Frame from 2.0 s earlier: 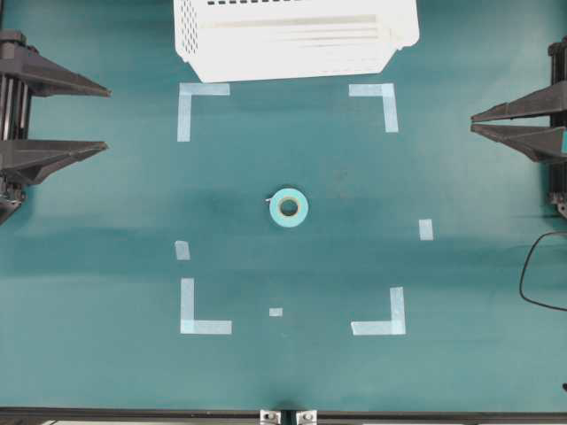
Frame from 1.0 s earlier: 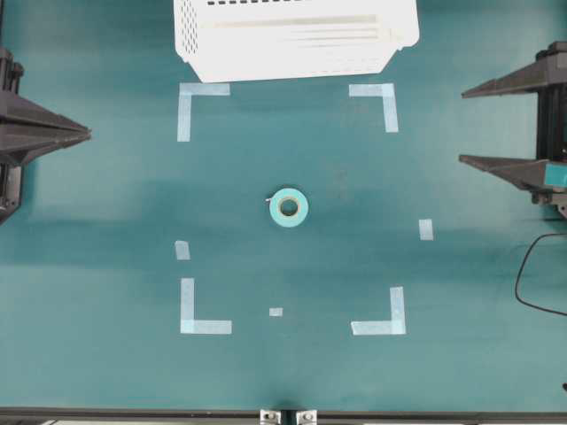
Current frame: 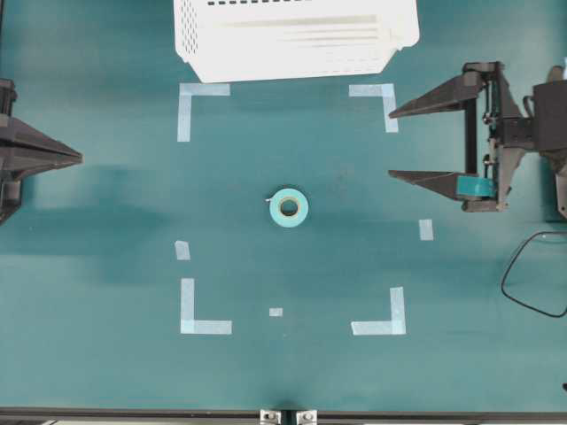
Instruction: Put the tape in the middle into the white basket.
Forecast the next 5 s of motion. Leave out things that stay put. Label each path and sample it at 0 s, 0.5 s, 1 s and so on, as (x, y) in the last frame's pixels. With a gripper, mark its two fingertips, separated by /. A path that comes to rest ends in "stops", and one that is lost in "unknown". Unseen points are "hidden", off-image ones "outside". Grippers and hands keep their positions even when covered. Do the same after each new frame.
robot's right gripper: (398, 180)/(396, 108) (357, 187)/(356, 120) (331, 199)/(330, 136) (317, 212)/(317, 152) (304, 220)/(305, 161) (300, 224)/(302, 166) (295, 227)/(298, 171) (293, 230)/(296, 175) (288, 233)/(292, 179) (286, 233)/(289, 179) (281, 233)/(285, 179)

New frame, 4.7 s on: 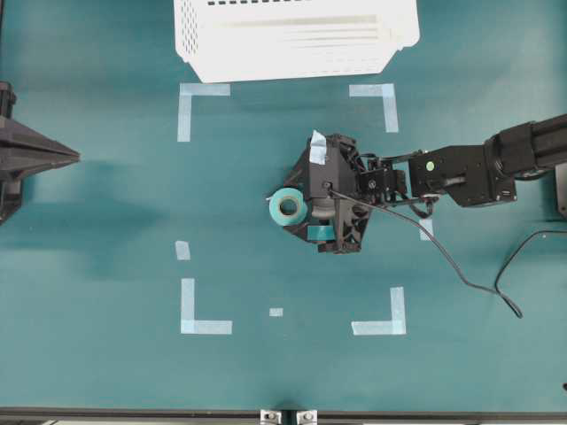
teal tape roll: (288, 206) (288, 206) (289, 205) (290, 200) (289, 193) (290, 174) (294, 134) (300, 89) (316, 30) hidden hidden
robot's right gripper: (285, 233)/(288, 179) (281, 233)/(285, 179) (283, 224)/(285, 187) (284, 221)/(287, 184) (280, 214)/(283, 173) (279, 210)/(282, 168) (279, 195)/(283, 153) (287, 110)/(297, 69) (303, 36)/outside (317, 1)/outside (321, 1)/outside

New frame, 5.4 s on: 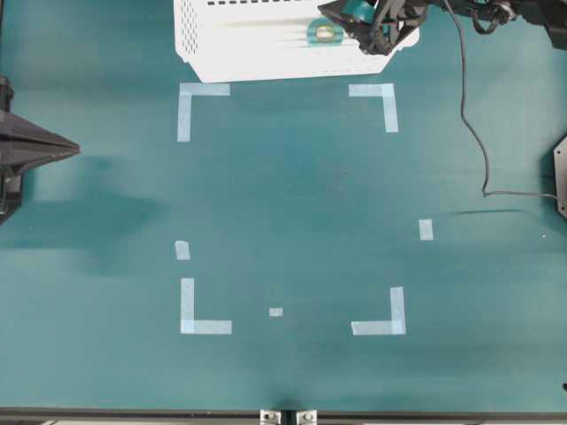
robot's right gripper: (317, 7)/outside (306, 36)/outside (297, 141)/(307, 78) (306, 201)/(307, 136) (329, 200)/(328, 133) (377, 197)/(375, 130) (435, 194)/(430, 127) (479, 194)/(472, 127) (496, 194)/(490, 130) (496, 198)/(490, 136) (496, 201)/(491, 140)

